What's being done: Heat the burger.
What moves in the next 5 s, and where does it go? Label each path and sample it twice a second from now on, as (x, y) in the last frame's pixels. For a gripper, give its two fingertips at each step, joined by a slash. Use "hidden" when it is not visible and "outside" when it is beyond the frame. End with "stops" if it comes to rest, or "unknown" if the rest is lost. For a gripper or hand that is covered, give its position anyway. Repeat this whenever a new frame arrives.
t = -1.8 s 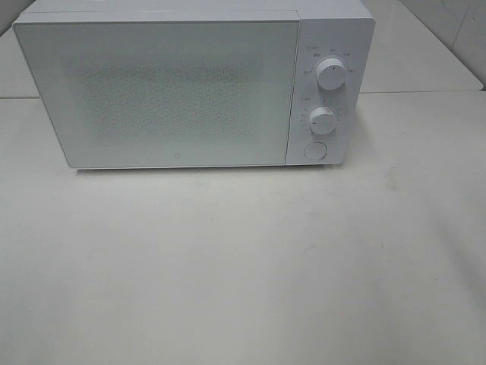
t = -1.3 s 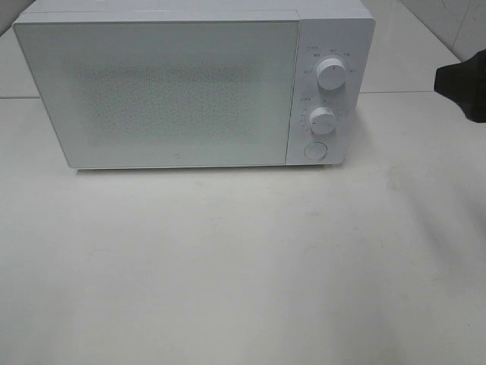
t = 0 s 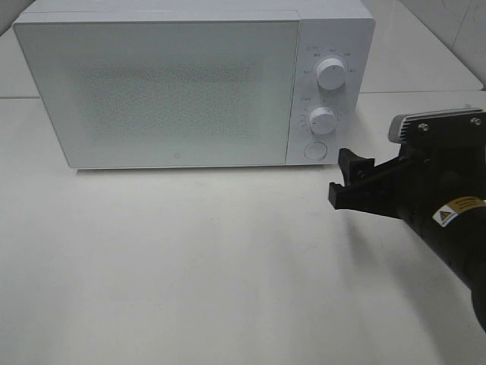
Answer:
white microwave door: (166, 93) (166, 93) (166, 93) (166, 93) (166, 93) (166, 93) (166, 93) (166, 93) (165, 95) (162, 104) (148, 129)
right gripper: (340, 162)/(343, 151) (312, 148)/(316, 138) (325, 156)/(327, 147) (338, 164)/(338, 156) (348, 171)/(348, 164) (321, 165)/(322, 159) (315, 155)/(317, 149) (313, 153)/(315, 148) stops

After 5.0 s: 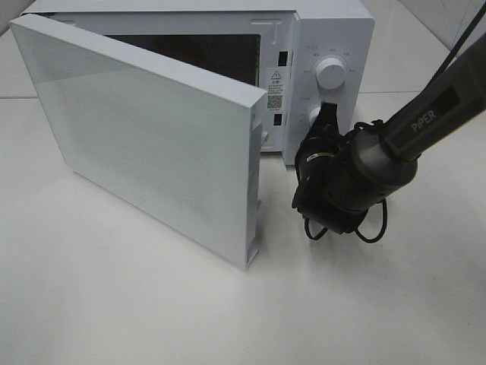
white microwave door: (146, 132) (122, 153) (114, 160) stops
right gripper: (313, 151)/(314, 147) (311, 150)/(313, 145) (301, 142)/(302, 136) (301, 149)/(302, 143) (308, 167)/(309, 160) (324, 193)/(327, 186) (358, 242)/(356, 230) outside outside outside outside

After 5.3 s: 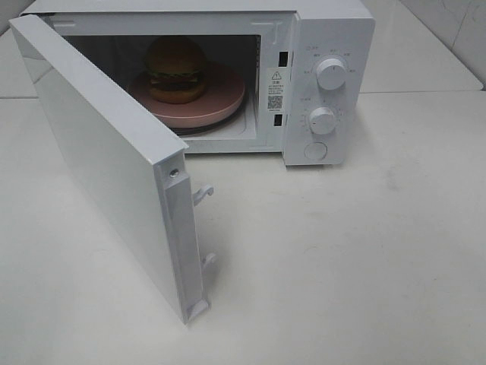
right gripper: outside outside outside (456, 221)/(448, 201) (430, 209)/(429, 177) (386, 188)/(398, 138) (336, 168)/(353, 108) (286, 155)/(294, 97) (249, 147)/(249, 88) (227, 138)/(225, 85) (212, 129)/(213, 84)

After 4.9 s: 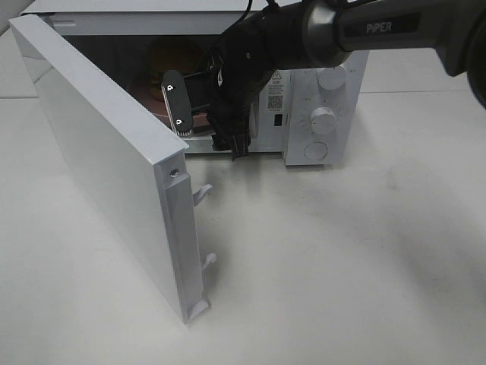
burger: (176, 70) (177, 70) (180, 68) (180, 69) (169, 78) (168, 83) (178, 96) (209, 109) (247, 118) (304, 124) (350, 127)
pink plate: (186, 96) (187, 96) (191, 95) (191, 96) (185, 104) (186, 110) (198, 123) (228, 139) (267, 155) (328, 167) (394, 172)
right gripper: (214, 131)/(214, 84) (206, 122)/(208, 88) (209, 115)/(210, 101) (212, 114)/(212, 105) (215, 120)/(216, 111) (226, 125)/(228, 116) (245, 139)/(246, 130) (277, 162)/(278, 152) (319, 192)/(316, 180) (384, 229)/(375, 212) (431, 245)/(421, 227)

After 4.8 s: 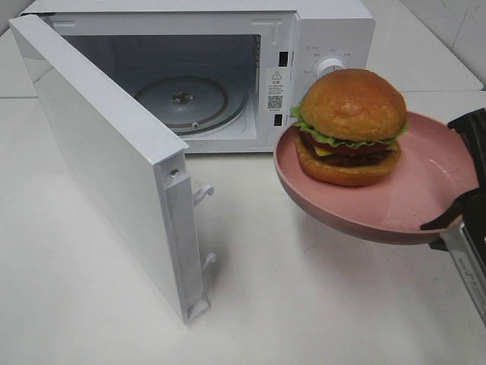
pink plate: (377, 176) (419, 167) (460, 158) hidden hidden (484, 268) (483, 260) (482, 255) stops
right gripper: (431, 245)/(421, 227) outside outside outside outside (454, 250)/(466, 242) (441, 246)/(458, 237) (436, 240)/(457, 237) (445, 228)/(463, 244) outside outside

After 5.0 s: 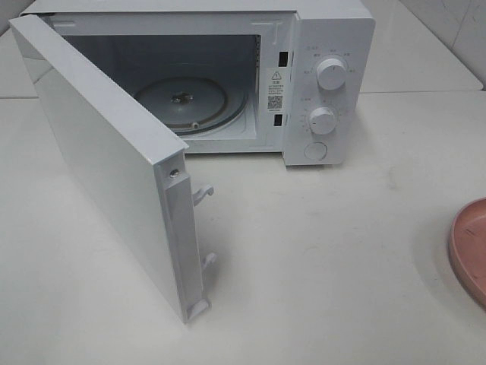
white microwave door: (114, 160) (114, 160) (114, 160) (114, 160) (114, 160) (114, 160) (114, 160) (114, 160) (114, 160) (114, 160) (130, 147)

